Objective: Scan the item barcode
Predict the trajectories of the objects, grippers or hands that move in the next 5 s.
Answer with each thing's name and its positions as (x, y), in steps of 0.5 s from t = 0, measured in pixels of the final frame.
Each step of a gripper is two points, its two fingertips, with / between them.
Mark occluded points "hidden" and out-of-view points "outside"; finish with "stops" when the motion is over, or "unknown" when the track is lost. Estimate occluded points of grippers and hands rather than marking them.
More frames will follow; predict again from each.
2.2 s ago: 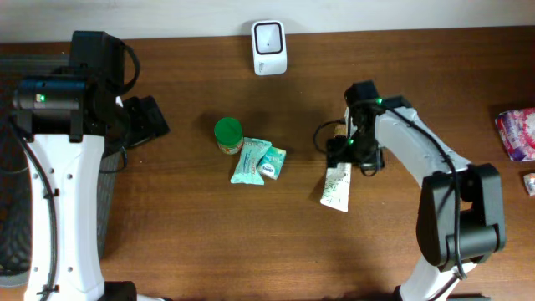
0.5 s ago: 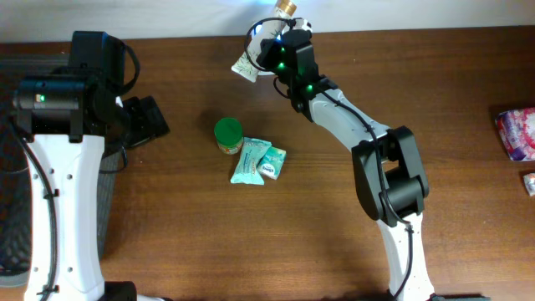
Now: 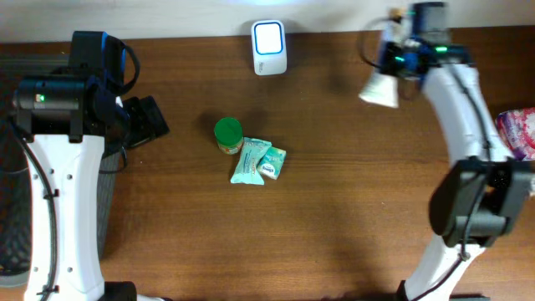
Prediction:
white tube with gold cap: (385, 64) (497, 138) (486, 140) stops
small teal tissue pack: (272, 162) (272, 162) (272, 162) (272, 162) (280, 164) (284, 165) (291, 170) (294, 170) (281, 163) (276, 134) (302, 98)
robot's right gripper: (395, 67)/(395, 67) (487, 128)/(500, 131) (352, 114)/(376, 123) (272, 162)/(286, 162) (283, 167)/(295, 166) (291, 154)/(311, 155) (280, 161)/(296, 162) (310, 168)/(324, 169) (303, 175)/(304, 175) (282, 125)/(282, 125) (312, 96)/(312, 96)

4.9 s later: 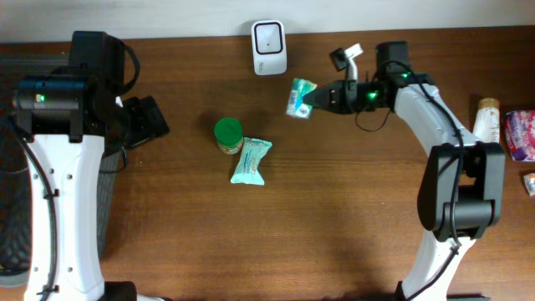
small teal tissue pack: (301, 99) (308, 94) (285, 104) (291, 92) (291, 62) (292, 43) hidden hidden (470, 130) stops
robot's right gripper: (305, 100)/(305, 99) (312, 96)/(312, 96) (290, 104)/(290, 104) (295, 93)/(295, 93) (315, 113)/(315, 113) (288, 13)/(288, 13) (284, 40)/(284, 40) (330, 39)/(330, 39) (466, 116)/(478, 118) (379, 99)/(410, 110) (261, 150)/(292, 145)

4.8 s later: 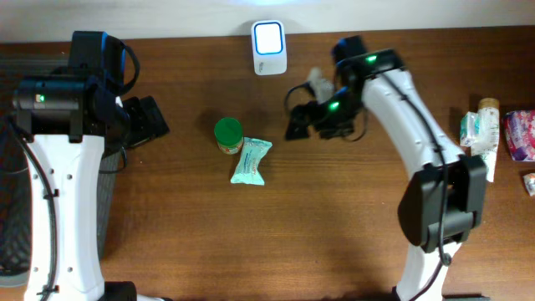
mint green wipes pouch: (250, 161) (250, 161) (250, 161) (256, 162) (284, 160) (305, 158) (305, 158) (316, 162) (325, 166) (301, 166) (268, 165)
robot's right gripper: (288, 137)/(318, 136) (256, 148)/(288, 147) (247, 159)/(275, 160) (247, 164)/(269, 166) (287, 170)/(288, 170) (296, 150)/(314, 152) (276, 147)/(289, 147) (305, 159)/(322, 160) (315, 162)/(332, 165) (289, 158)/(295, 158) (273, 165)/(280, 167)

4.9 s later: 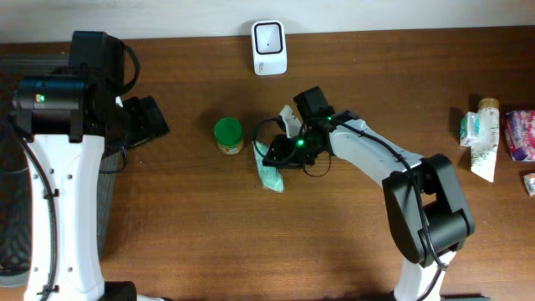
mint green wipes pouch: (269, 166) (264, 165) (258, 163) (255, 164) (269, 156) (295, 161) (305, 167) (313, 166) (322, 166) (311, 168) (301, 171)
robot's right gripper: (265, 163)/(272, 164) (290, 159)/(301, 160) (242, 168)/(267, 155) (245, 177)/(261, 165) (260, 162)/(260, 162) (286, 167)/(288, 167) (340, 154)/(353, 164) (334, 164)/(356, 177) (325, 173)/(326, 174) (311, 174)/(312, 174) (308, 172)/(314, 172)

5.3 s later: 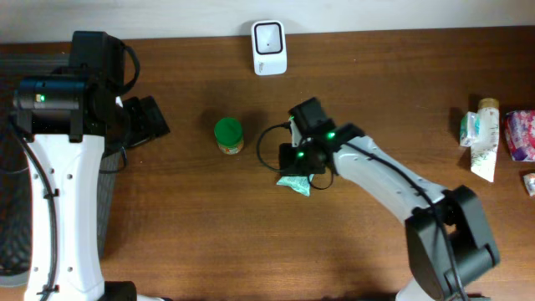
mint green wipes pouch: (300, 171) (315, 179) (321, 156) (321, 156) (308, 161) (309, 123) (291, 99) (261, 85) (262, 87) (346, 130) (345, 141)
robot's right gripper: (283, 167)/(283, 167) (304, 184)/(304, 184) (328, 145)/(353, 150) (328, 142)/(346, 145) (321, 156)/(322, 156) (315, 126)/(315, 126) (296, 90)/(296, 90) (280, 80)/(280, 80) (280, 82)/(281, 82) (358, 121)/(359, 121) (362, 144)/(370, 143)

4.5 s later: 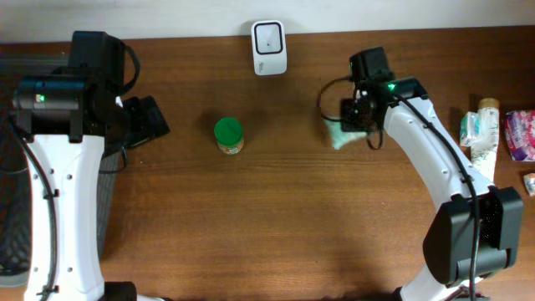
mint green wipes pouch: (346, 130) (345, 141) (345, 153) (331, 137) (296, 88) (283, 61) (284, 48) (286, 45) (422, 100) (502, 147) (512, 160)
robot's right gripper: (358, 121)/(359, 121) (362, 144)/(370, 143) (313, 133)/(347, 145) (336, 141)/(350, 163) (318, 112)/(321, 114) (277, 31)/(277, 31) (287, 42)/(288, 42) (284, 49)/(284, 49) (452, 82)/(452, 82) (475, 102)/(509, 124) (315, 94)/(342, 105)

